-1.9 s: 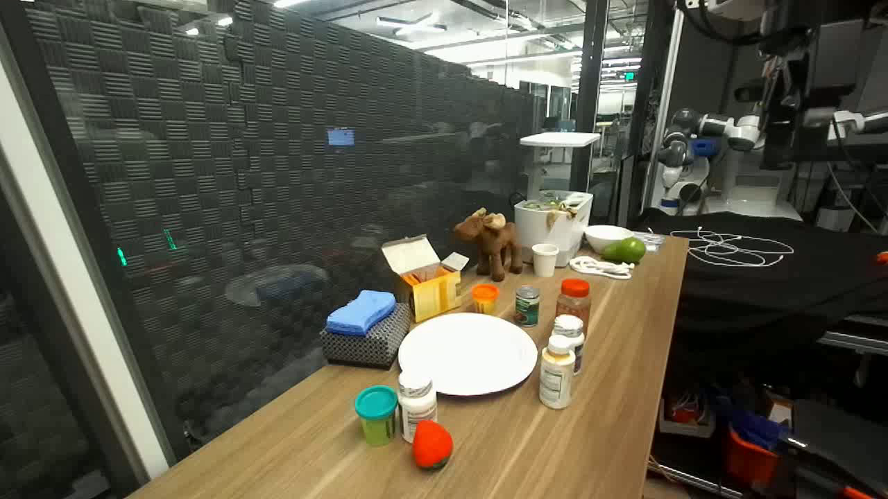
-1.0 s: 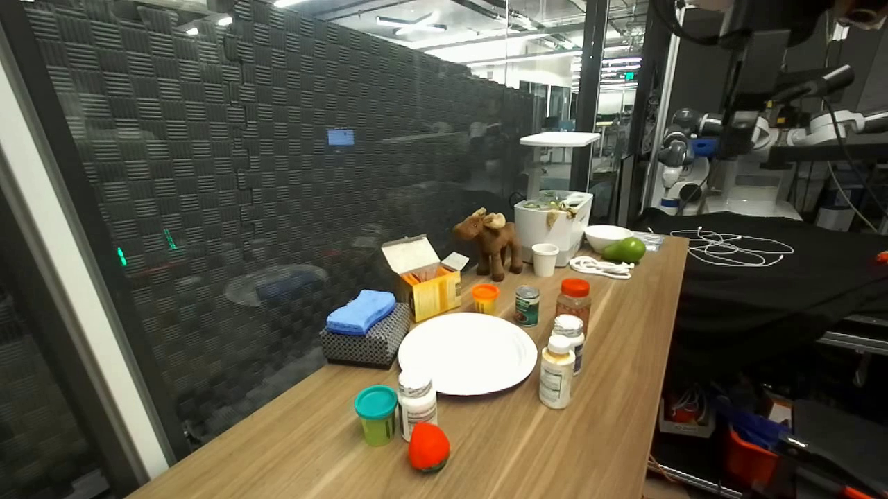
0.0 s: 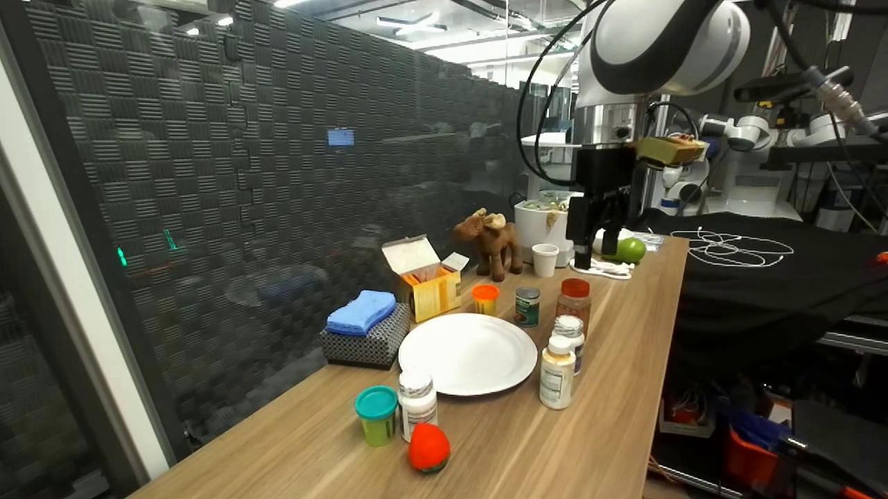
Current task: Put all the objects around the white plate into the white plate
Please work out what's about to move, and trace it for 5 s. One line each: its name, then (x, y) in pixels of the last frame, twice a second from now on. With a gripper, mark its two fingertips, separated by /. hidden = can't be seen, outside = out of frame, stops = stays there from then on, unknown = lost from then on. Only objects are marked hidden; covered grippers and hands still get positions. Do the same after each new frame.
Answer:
spice jar with red lid: (573, 308) (573, 308) (573, 308) (573, 308) (573, 303) (558, 248) (511, 255) (474, 280) (452, 302) (445, 315) (445, 316)
gripper: (609, 255)/(585, 269) (600, 264)/(575, 278) (590, 280)/(565, 295) (593, 287)/(571, 299) (591, 288)/(576, 295) (577, 227)/(561, 233) (528, 215)/(514, 222) (483, 262)/(470, 271) (463, 276)/(450, 286) (458, 289)/(445, 299) (460, 284)/(443, 297)

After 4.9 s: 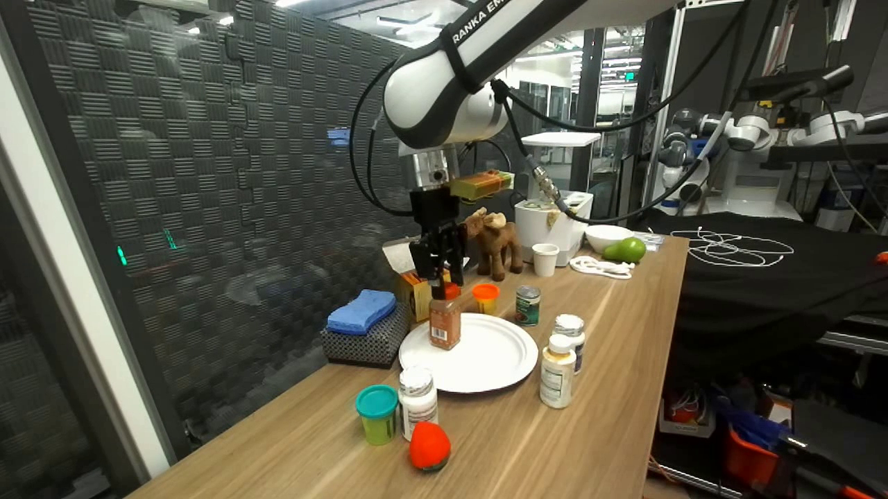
gripper: (459, 286)/(443, 299) (479, 244)/(458, 259) (508, 245)/(490, 257) (502, 261)/(482, 273) (498, 291)/(480, 306) (493, 298)/(480, 309) (494, 292)/(483, 302) (491, 280)/(481, 289) (491, 292)/(486, 303) (484, 303)/(483, 315) (484, 309)/(484, 321)

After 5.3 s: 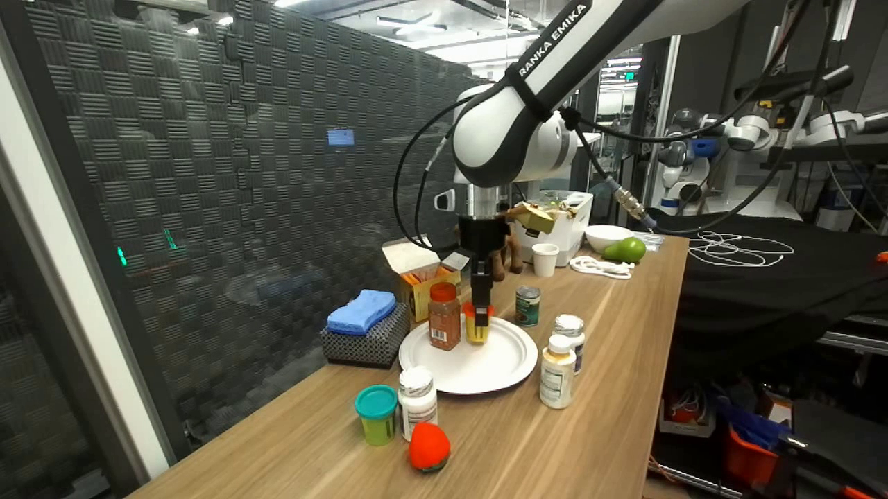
small green tin can: (527, 305) (527, 305) (527, 305) (527, 305) (527, 305) (527, 305) (527, 305) (527, 305) (526, 304) (518, 280) (515, 305)
gripper: (484, 314)/(484, 326) (482, 318)/(481, 332) (483, 292)/(481, 312) (512, 269)/(504, 289) (534, 280)/(525, 302) (539, 281)/(530, 304) (539, 293)/(529, 316) (534, 290)/(523, 312) (534, 292)/(529, 304) (525, 269)/(521, 280) (520, 293)/(519, 305)

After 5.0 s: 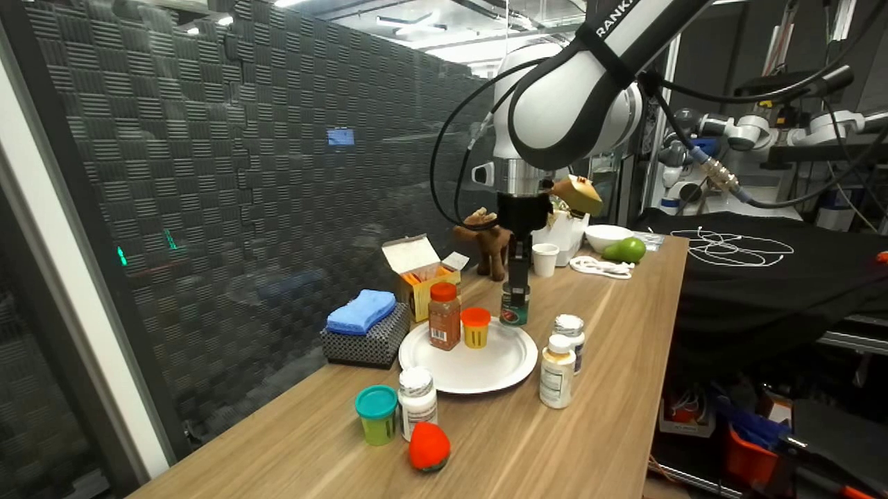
small green tin can: (515, 305) (515, 323) (508, 323) (503, 329) stops
gripper: (520, 293)/(519, 305) (519, 309)/(520, 321) (514, 312)/(514, 323) (507, 314)/(507, 325) (503, 321)/(503, 333) (503, 302)/(501, 326) (526, 286)/(507, 306) (572, 282)/(538, 297) (596, 302)/(555, 314) (603, 316)/(560, 329) (599, 319)/(556, 332)

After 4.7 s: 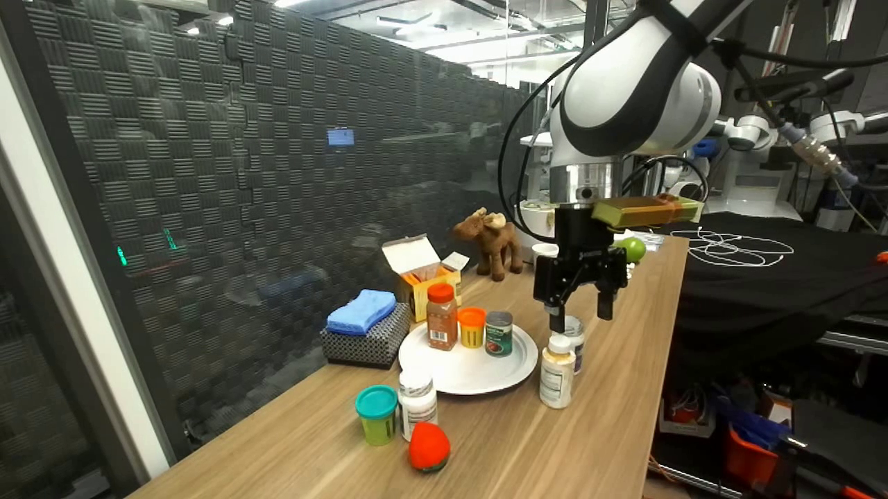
white pill bottle with blue label: (568, 345) (568, 345) (568, 346) (560, 310) (522, 272) (482, 298) (456, 333) (439, 336) (436, 338) stops
gripper: (604, 319)/(561, 332) (594, 320)/(552, 332) (583, 330)/(562, 335) (576, 296)/(557, 303) (538, 246)/(523, 257) (493, 270)/(479, 282) (470, 314)/(456, 327) (450, 318)/(436, 331) (448, 317)/(436, 330) (449, 321)/(436, 336) (451, 298)/(425, 325)

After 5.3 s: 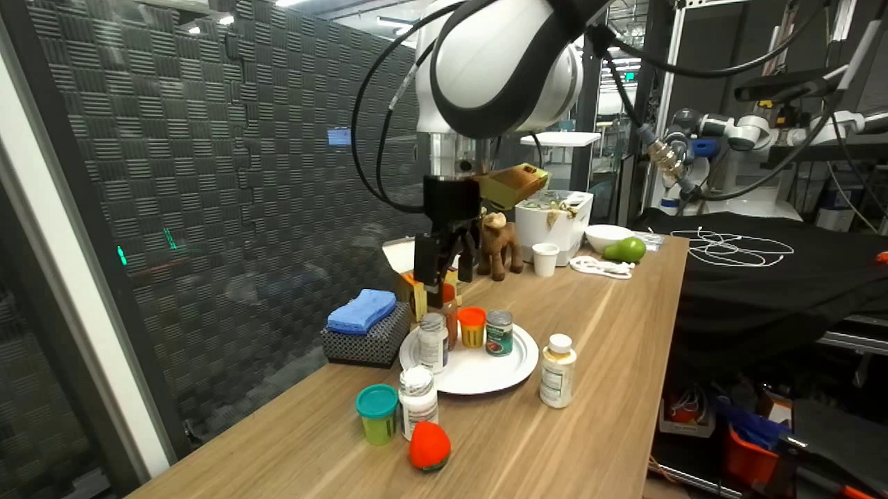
cream pill bottle with white cap: (556, 373) (556, 373) (556, 373) (556, 373) (556, 373) (556, 373) (552, 364) (537, 333) (511, 328) (491, 334) (472, 341)
gripper: (463, 282)/(437, 307) (538, 280)/(509, 299) (586, 299)/(558, 319) (589, 315)/(562, 338) (579, 324)/(556, 349) (570, 337)/(560, 352) (562, 334)/(555, 343) (547, 295)/(540, 304) (520, 297)/(513, 306) (494, 298)/(486, 306) (482, 311)/(473, 319)

